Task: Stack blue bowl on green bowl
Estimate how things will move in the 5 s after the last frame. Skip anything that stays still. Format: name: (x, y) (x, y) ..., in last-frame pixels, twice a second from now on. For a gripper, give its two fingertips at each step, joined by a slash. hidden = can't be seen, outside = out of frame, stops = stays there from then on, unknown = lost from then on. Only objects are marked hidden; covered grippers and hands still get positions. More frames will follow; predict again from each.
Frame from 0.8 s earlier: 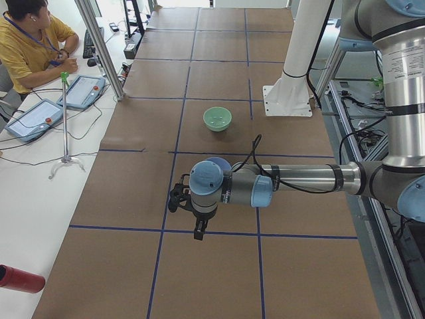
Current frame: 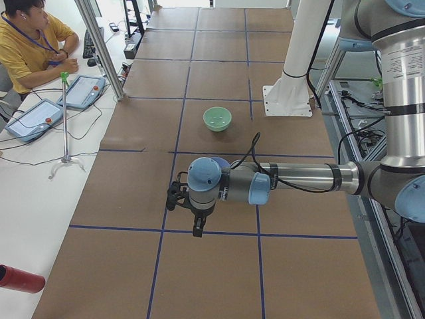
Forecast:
blue bowl: (215, 172) (215, 172) (215, 172) (214, 171) (211, 168) (208, 164) (209, 141) (211, 117) (212, 106) (213, 113) (215, 114)
robot gripper: (197, 237)/(198, 233) (200, 219)/(201, 215) (203, 202)/(204, 197) (205, 190)/(206, 185) (205, 185)/(206, 180) (206, 179)/(207, 175) (210, 155)/(211, 151) (214, 129)/(215, 125) (217, 116)/(217, 113) (218, 123)/(218, 120) (220, 124)/(219, 121)

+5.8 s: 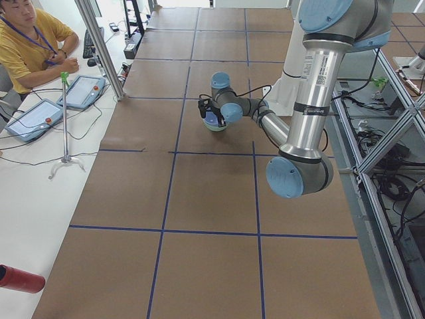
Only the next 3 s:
robot gripper: (222, 126)/(220, 122) (212, 149)/(212, 146) (203, 172)/(204, 169) (193, 195)/(195, 192) (204, 230)/(206, 227) (206, 239)/(208, 236) (205, 240)/(207, 237)

